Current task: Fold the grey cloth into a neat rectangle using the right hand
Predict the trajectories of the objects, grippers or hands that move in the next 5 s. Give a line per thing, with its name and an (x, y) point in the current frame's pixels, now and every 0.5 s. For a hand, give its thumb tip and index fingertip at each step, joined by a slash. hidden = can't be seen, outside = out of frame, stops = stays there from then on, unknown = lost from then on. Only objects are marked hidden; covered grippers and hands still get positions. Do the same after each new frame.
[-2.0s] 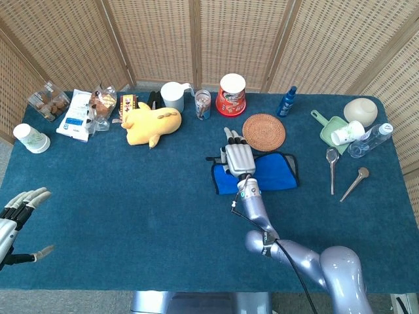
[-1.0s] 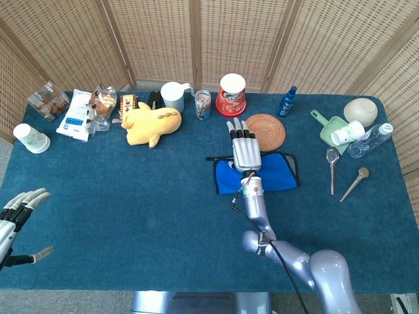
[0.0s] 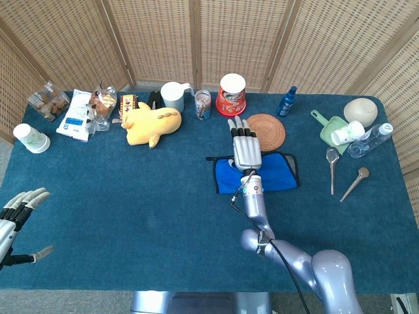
left robot hand: (54, 247)/(50, 193) (51, 245)/(46, 191) (51, 245)/(46, 192) (55, 249)/(53, 195) (58, 251)/(57, 198) (59, 252)/(60, 198) (59, 250)/(59, 197) (57, 248)/(56, 195) (57, 247)/(55, 194) stops
right robot hand: (230, 160)/(229, 119) (232, 156)/(232, 116) (230, 156)/(231, 116) (239, 159)/(239, 127) (270, 168)/(269, 144) (286, 171)/(285, 151) (280, 166)/(280, 145) (271, 167)/(272, 145) (266, 164)/(267, 150) (267, 155)/(265, 149) (266, 155)/(263, 146)

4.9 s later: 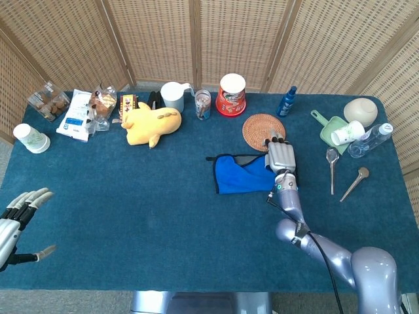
right robot hand: (266, 155)/(263, 145) (266, 157)/(262, 150) (265, 160)/(261, 153) (264, 162)/(260, 154) (264, 162)/(261, 157) (267, 159)/(265, 157) (271, 156)/(271, 149) (272, 158)/(275, 128) (268, 161)/(273, 123) (273, 164)/(276, 127) (281, 172)/(283, 136)

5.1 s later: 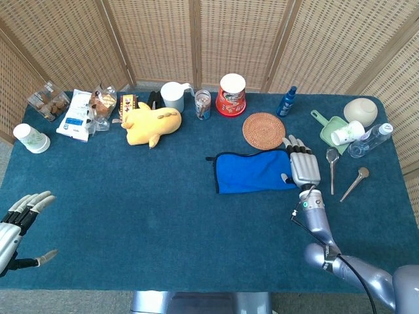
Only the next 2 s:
right robot hand: (283, 174)/(283, 138) (294, 186)/(290, 152) (288, 191)/(283, 156) (287, 194)/(281, 150) (310, 201)/(310, 155)

